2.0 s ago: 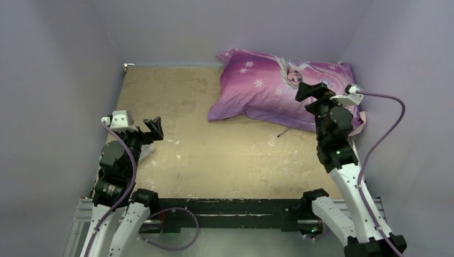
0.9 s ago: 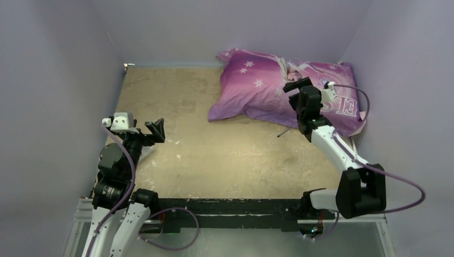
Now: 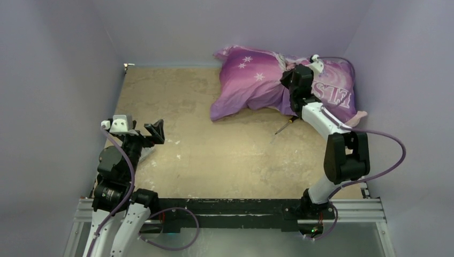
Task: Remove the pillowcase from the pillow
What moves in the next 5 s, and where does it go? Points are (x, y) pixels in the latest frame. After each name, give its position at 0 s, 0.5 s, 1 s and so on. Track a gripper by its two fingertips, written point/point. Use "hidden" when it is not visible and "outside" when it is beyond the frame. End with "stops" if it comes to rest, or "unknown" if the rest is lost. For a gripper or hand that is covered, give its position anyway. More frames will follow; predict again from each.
pink and purple pillowcase: (284, 84) (247, 86) (217, 130) (228, 131) (231, 131) (231, 131) (224, 126) (187, 111) (201, 118) (216, 131) (223, 137)
white pillow: (284, 84) (250, 86) (219, 126) (228, 127) (231, 128) (231, 128) (224, 124) (187, 111) (201, 117) (216, 130) (223, 135)
robot's left gripper: (136, 119)/(162, 119) (136, 119)/(162, 119) (136, 119)/(162, 119) (148, 119)/(171, 117) (190, 122)/(202, 115) (211, 122)/(215, 115) (213, 113)/(214, 112) (205, 87)/(206, 87) (230, 110)/(231, 110) (248, 115)/(253, 116) (230, 103)/(244, 108)
robot's right gripper: (285, 72)/(285, 72) (244, 48)/(245, 48) (232, 87)/(233, 87) (243, 79)/(260, 76) (246, 91)/(264, 92) (243, 103)/(259, 104) (234, 105)/(248, 105) (194, 119)/(208, 116) (218, 126)/(235, 130) (249, 119)/(263, 131) (259, 105)/(272, 118)

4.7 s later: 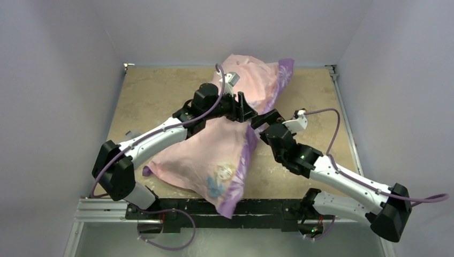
pink and purple pillowcase: (221, 135) (225, 138) (225, 139) (218, 142) (213, 145) (221, 140) (236, 130) (236, 129) (236, 130) (224, 132) (218, 131)
white pillow: (221, 133) (225, 136) (225, 138) (219, 140) (214, 142) (221, 138) (236, 128) (236, 128) (236, 128) (224, 129) (219, 127)
yellow and black screwdriver: (292, 121) (292, 121) (292, 121) (292, 121) (292, 121) (295, 127) (305, 140) hidden hidden hidden hidden
robot's left gripper: (249, 110)/(257, 114) (217, 105)/(231, 107) (207, 130)/(221, 132) (189, 130)/(206, 129) (185, 153)/(200, 147) (207, 128)/(208, 128) (195, 95)/(203, 94) (177, 104)/(193, 99) (196, 132)/(208, 126) (194, 97)/(204, 89) (178, 92)/(192, 86)
robot's right gripper: (254, 116)/(268, 129) (266, 98)/(280, 112) (248, 113)/(261, 119) (231, 122)/(231, 122) (230, 122)/(230, 122) (238, 124)/(238, 124) (216, 130)/(229, 129) (245, 97)/(265, 103) (242, 114)/(252, 116) (208, 119)/(209, 119) (191, 107)/(205, 105)

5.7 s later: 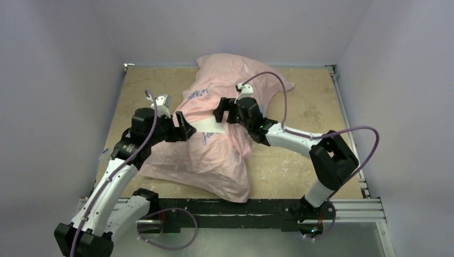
pink and purple pillowcase: (216, 128) (224, 121) stops
white pillow: (219, 124) (226, 116) stops
robot's left gripper: (181, 129)/(195, 129) (208, 127)/(224, 132) (224, 117)/(240, 126) (232, 131)/(239, 136) (249, 172)/(251, 175) (246, 185)/(248, 187) (247, 173)/(256, 182) (228, 142)/(243, 146) (193, 145)/(212, 141) (192, 151)/(198, 148) (191, 157)/(192, 157)
robot's right gripper: (215, 111)/(233, 110) (227, 100)/(245, 100) (234, 106)/(251, 108) (232, 107)/(248, 108) (233, 107)/(247, 108) (234, 108)/(247, 109) (238, 99)/(255, 101) (239, 95)/(257, 95) (213, 118)/(231, 113) (205, 133)/(224, 125) (203, 139)/(222, 133)

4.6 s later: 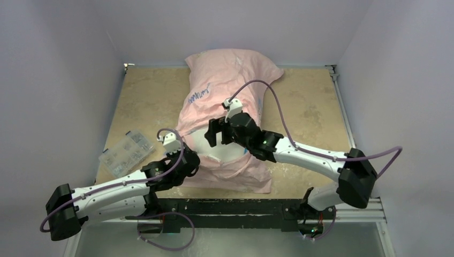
pink and purple pillowcase: (223, 121) (225, 121) (228, 118) (238, 114) (244, 116) (244, 117) (253, 118) (251, 117) (248, 118) stops
white pillow: (225, 114) (225, 114) (228, 112) (237, 108) (243, 107) (244, 109) (249, 109) (246, 109) (243, 108) stops
robot's left gripper: (192, 153)/(195, 152) (190, 158)/(191, 157) (191, 157)/(192, 156) (197, 153)/(199, 152) (196, 146)/(198, 145) (191, 139)/(192, 138) (196, 137)/(205, 134) (202, 134)/(213, 137) (232, 131)/(244, 139) (233, 122)/(247, 132) (248, 138)/(254, 144)
robot's right gripper: (206, 134)/(225, 127) (203, 138)/(219, 133) (214, 122)/(215, 122) (240, 105)/(241, 105) (250, 100)/(250, 100) (251, 109)/(252, 109) (253, 104)/(253, 104) (238, 104)/(238, 104) (232, 101)/(233, 101) stops

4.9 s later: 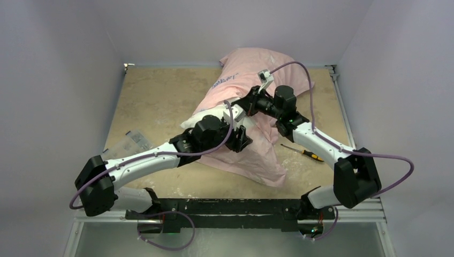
pink and purple pillowcase: (248, 117) (247, 106) (245, 104) (245, 104) (247, 103) (249, 101) (250, 101) (231, 106) (194, 113) (191, 106) (193, 105)
white pillow: (243, 108) (241, 104) (241, 104) (242, 104) (242, 109) (243, 115) (243, 116) (232, 119) (210, 118) (207, 110) (209, 108)
robot's left gripper: (245, 133)/(252, 140) (268, 173)/(270, 178) (251, 169)/(259, 177) (252, 168)/(260, 180) (237, 142)/(253, 155) (205, 111)/(228, 116) (203, 112)/(220, 109) (222, 138)/(233, 140) (211, 139)/(225, 138) (216, 126)/(229, 124) (218, 126)/(231, 124)
robot's right gripper: (233, 102)/(233, 102) (230, 95)/(230, 95) (234, 94)/(234, 94) (239, 92)/(239, 92) (240, 102)/(240, 102) (246, 92)/(263, 90) (264, 91)/(280, 97) (237, 97)/(250, 97) (210, 80)/(224, 78) (241, 85)/(258, 88) (240, 120)/(255, 122)

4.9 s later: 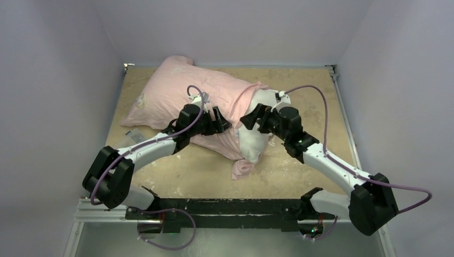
pink and purple pillowcase: (193, 105) (193, 105) (193, 104) (192, 102) (192, 102) (192, 102) (194, 101) (200, 99) (202, 98) stops
white pillow: (209, 109) (209, 108) (208, 107) (207, 105) (207, 104) (207, 104) (213, 104) (224, 106) (227, 106) (223, 110) (223, 114)
robot's left gripper: (218, 126)/(231, 124) (217, 126)/(230, 123) (217, 123)/(230, 120) (217, 123)/(230, 122) (219, 133)/(234, 136) (224, 142)/(239, 147) (228, 137)/(229, 137) (196, 116)/(197, 116) (179, 120)/(180, 119) (164, 118)/(174, 111) (171, 118)/(185, 115)
robot's right gripper: (241, 118)/(257, 120) (247, 116)/(262, 122) (245, 130)/(260, 137) (244, 132)/(244, 133) (244, 122)/(245, 122) (244, 123)/(245, 123) (245, 122)/(246, 122) (265, 109)/(266, 109) (265, 119)/(266, 119) (251, 107)/(268, 106) (246, 100)/(265, 104)

